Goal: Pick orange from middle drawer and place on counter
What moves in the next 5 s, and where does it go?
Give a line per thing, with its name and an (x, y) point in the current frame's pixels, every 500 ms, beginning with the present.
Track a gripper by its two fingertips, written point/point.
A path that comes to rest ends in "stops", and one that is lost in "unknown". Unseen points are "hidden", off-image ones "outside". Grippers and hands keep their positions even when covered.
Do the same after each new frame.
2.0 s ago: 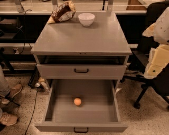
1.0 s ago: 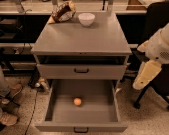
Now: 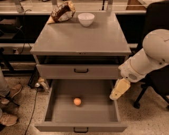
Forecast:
robot gripper: (112, 98)/(119, 68) (109, 100)/(117, 71) (99, 110)/(111, 85) (89, 119)/(104, 96) (82, 118)/(99, 98) (79, 117)/(94, 98) (75, 117)/(90, 98) (72, 115)/(87, 96) (70, 113)/(86, 95) (70, 112)/(86, 93) (72, 110)/(88, 93)

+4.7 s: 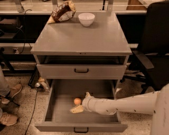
orange: (78, 102) (78, 102) (78, 102) (78, 102) (77, 102) (76, 104) (78, 105) (78, 105) (80, 105) (82, 103) (84, 100)
robot gripper: (71, 111)/(87, 93) (72, 110)/(88, 93) (71, 109)/(86, 92) (68, 109)/(83, 92) (69, 107)/(79, 95) (71, 106)/(76, 99) (73, 107)/(78, 101) (74, 107)/(79, 101) (75, 107)/(80, 101) (77, 105)/(82, 99) (79, 102)/(83, 95)

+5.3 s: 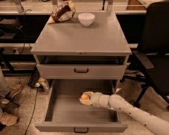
orange: (85, 98) (87, 97) (94, 94) (105, 87) (111, 81) (116, 72) (123, 60) (123, 57) (123, 47) (122, 39) (116, 35)
robot gripper: (80, 99)/(83, 93) (82, 98)/(86, 92) (88, 96)/(92, 89) (99, 89)/(103, 82) (105, 82)/(109, 75) (109, 73)/(114, 66) (116, 62)/(121, 54) (116, 59)/(121, 51) (116, 49)/(122, 42) (114, 41)/(120, 34) (109, 38)/(115, 31)

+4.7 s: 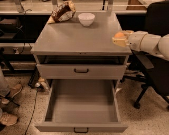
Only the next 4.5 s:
orange: (120, 37) (114, 34) (109, 34) (105, 34) (103, 35) (102, 35) (102, 35) (104, 33) (105, 31) (103, 33)
robot gripper: (112, 39)/(119, 32) (107, 37)/(114, 30) (103, 36)/(109, 30) (99, 36)/(105, 30) (97, 37)/(103, 31) (96, 38)/(102, 32) (95, 40)/(105, 30) (93, 42)/(108, 29) (94, 42)/(109, 28) (95, 42)/(111, 28)

